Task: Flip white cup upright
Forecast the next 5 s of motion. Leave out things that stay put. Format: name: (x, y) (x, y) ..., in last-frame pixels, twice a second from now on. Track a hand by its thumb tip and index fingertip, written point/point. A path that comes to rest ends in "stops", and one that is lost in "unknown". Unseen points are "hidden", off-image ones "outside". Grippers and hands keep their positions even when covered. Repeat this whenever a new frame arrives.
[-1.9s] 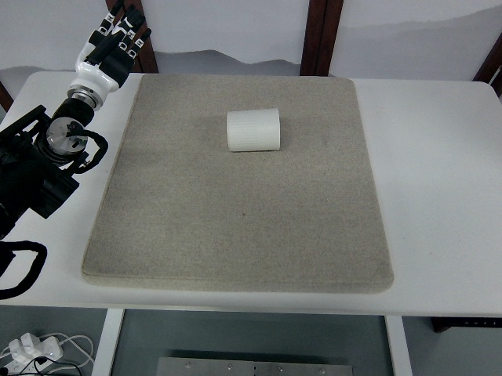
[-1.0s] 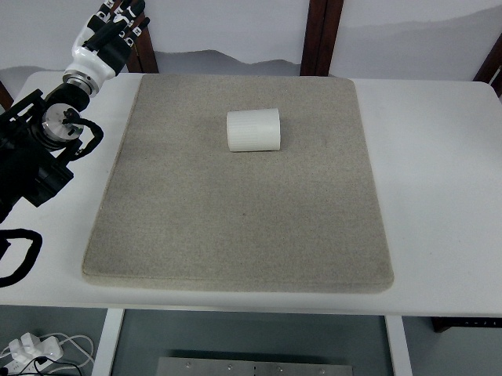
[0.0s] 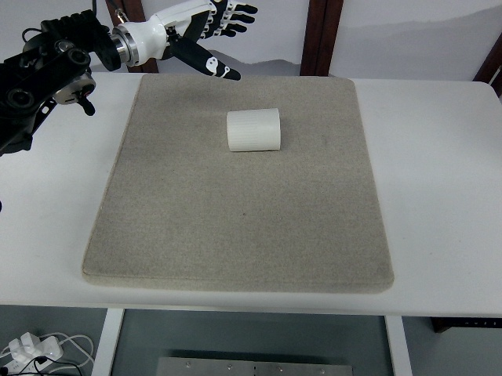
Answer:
white cup: (253, 130) (253, 130) (253, 130) (253, 130) (253, 130) (253, 130) (253, 131) (252, 133) (255, 120) (263, 74) (251, 45)
black and white robot hand: (238, 77)/(256, 10) (237, 108)/(264, 51) (239, 119)/(265, 68) (241, 125)/(264, 78) (245, 134)/(266, 88) (251, 144)/(273, 100) (254, 150)/(275, 106) (257, 152)/(277, 113) (260, 138)/(277, 98) (270, 90)/(274, 43) (253, 56)/(242, 9)

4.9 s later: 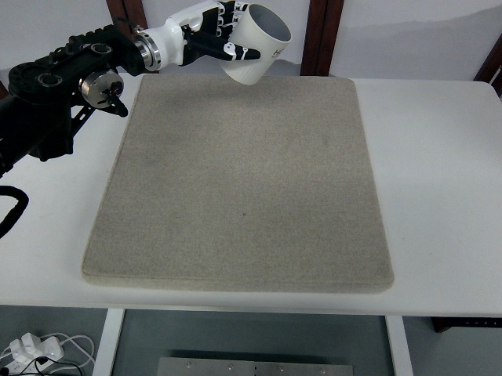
white cup: (256, 44) (229, 51) (223, 68) (227, 83) (231, 97) (229, 113) (220, 129) stops
black and white robot hand: (259, 55)/(249, 6) (229, 59)/(210, 19) (224, 75)/(203, 38) (228, 91)/(209, 53) (232, 107)/(215, 67) (235, 116)/(221, 72) (235, 113)/(227, 63) (231, 88)/(224, 36) (193, 38)/(174, 14) (154, 1)/(125, 0) (132, 2)/(104, 0)

